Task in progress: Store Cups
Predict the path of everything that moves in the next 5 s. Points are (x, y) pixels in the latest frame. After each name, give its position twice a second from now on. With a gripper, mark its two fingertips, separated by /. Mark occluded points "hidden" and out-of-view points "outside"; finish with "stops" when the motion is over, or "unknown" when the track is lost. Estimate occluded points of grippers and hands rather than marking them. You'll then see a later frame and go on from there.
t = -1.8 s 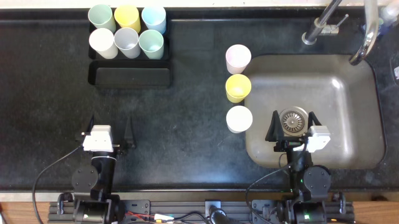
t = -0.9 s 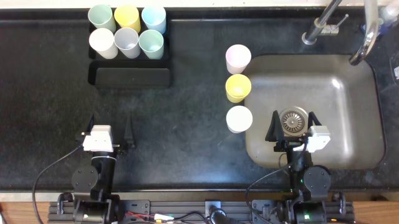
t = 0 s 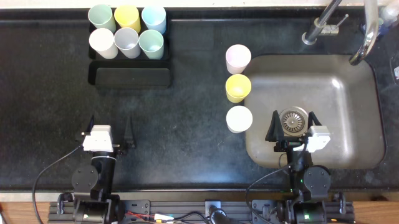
pink cup: (238, 58) (238, 58) (238, 58) (238, 58) (238, 58) (236, 59) (231, 56) (202, 41) (116, 37) (90, 54) (94, 55)
robot's left gripper: (94, 115)/(128, 116) (110, 55)/(141, 52) (201, 39)/(230, 41) (208, 46)/(238, 48) (206, 55)/(235, 56) (211, 58)/(229, 59) (222, 54)/(222, 54) (194, 31)/(194, 31) (95, 52)/(95, 52) (77, 64)/(77, 63) (80, 63)/(80, 62)

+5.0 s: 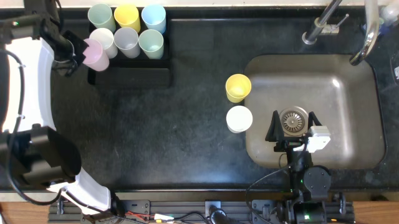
pink cup: (94, 55) (100, 65) (100, 68) stops
yellow cup: (238, 88) (238, 88) (238, 88) (238, 88) (238, 88) (237, 86) (234, 83) (232, 80) (182, 72) (132, 63) (124, 65)
robot's left gripper: (80, 63)/(80, 62) (87, 72)/(87, 72) (82, 82)/(95, 64) (86, 79)/(106, 55) (206, 69)/(238, 68) (208, 87)/(238, 87) (212, 90)/(236, 89) (218, 79)/(218, 79) (117, 69)/(117, 69) (112, 70)/(112, 70) (114, 73)/(115, 72)

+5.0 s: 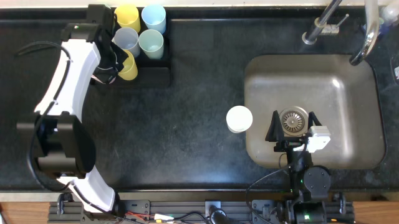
robot's left gripper: (114, 73)/(115, 72) (111, 82)/(121, 70) (105, 85)/(124, 63) (65, 112)/(94, 85) (82, 109)/(115, 103) (90, 116)/(124, 116) stops
robot's right gripper: (277, 111)/(310, 112) (277, 111)/(310, 112) (277, 111)/(310, 112) (277, 111)/(310, 112) (277, 111)/(310, 112) (277, 111)/(310, 112) (277, 111)/(310, 112) (277, 111)/(310, 112) (277, 111)/(310, 112) (276, 113)/(308, 114) (278, 108)/(316, 107)

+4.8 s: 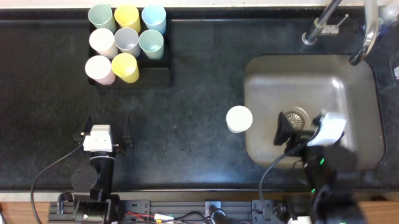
white cup: (239, 119) (239, 119) (239, 119) (239, 117) (228, 90) (184, 56) (153, 61) (155, 68) (159, 72) stops
robot's right gripper: (281, 115)/(317, 117) (255, 117)/(287, 106) (246, 121)/(273, 106) (250, 117)/(264, 109) (246, 87)/(247, 87) (169, 31)/(169, 31) (164, 54)/(164, 54) (166, 61)/(166, 61) (169, 66)/(169, 66) (166, 71)/(174, 63) (159, 72)/(180, 53)

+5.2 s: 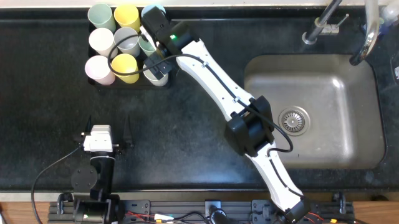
robot's right gripper: (158, 68)/(180, 48) (169, 30)/(200, 11) (280, 41)/(325, 41) (280, 80)/(320, 80) (275, 109)/(312, 107) (282, 110)/(317, 113) (293, 109)/(328, 115) (293, 109)/(328, 115) (293, 109)/(328, 115) (285, 111)/(320, 113) (284, 111)/(319, 113)

